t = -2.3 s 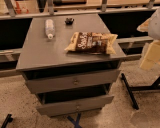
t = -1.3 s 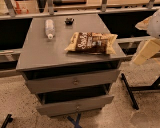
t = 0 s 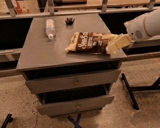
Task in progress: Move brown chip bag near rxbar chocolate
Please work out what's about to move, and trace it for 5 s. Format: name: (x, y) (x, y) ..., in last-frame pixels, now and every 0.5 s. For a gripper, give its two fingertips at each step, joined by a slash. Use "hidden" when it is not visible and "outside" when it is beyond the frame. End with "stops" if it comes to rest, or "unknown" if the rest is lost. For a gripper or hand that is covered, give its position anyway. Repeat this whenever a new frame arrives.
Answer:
brown chip bag: (92, 43) (92, 43) (92, 43) (92, 43) (91, 42) (90, 41) (97, 38) (107, 30) (112, 22) (114, 16) (111, 11)
robot gripper with yellow fingers: (107, 51)/(124, 24) (101, 49)/(120, 29) (96, 50)/(116, 32) (95, 51)/(114, 35) (96, 49)/(109, 38) (98, 44)/(104, 42) (106, 36)/(108, 37) (115, 26)/(118, 28) (121, 16)/(124, 18) (123, 9)/(125, 11) (118, 1)/(121, 3)

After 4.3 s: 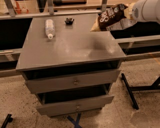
brown chip bag: (115, 18) (112, 13) (109, 8) (106, 4) (105, 2) (102, 1) (98, 1) (92, 2) (89, 3) (88, 4) (87, 6)
robot gripper with yellow fingers: (124, 12)/(126, 14) (120, 4)/(122, 6) outside outside outside outside outside outside outside outside outside

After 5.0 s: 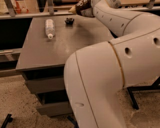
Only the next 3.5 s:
brown chip bag: (87, 6) (88, 9) (88, 10) (89, 15) (89, 17) stops
robot gripper with yellow fingers: outside (92, 2)/(95, 4) (92, 3)/(95, 5) (88, 2)/(97, 9) (86, 2)/(99, 12) (87, 3)/(103, 13) (96, 4)/(109, 15) (101, 5)/(113, 16)

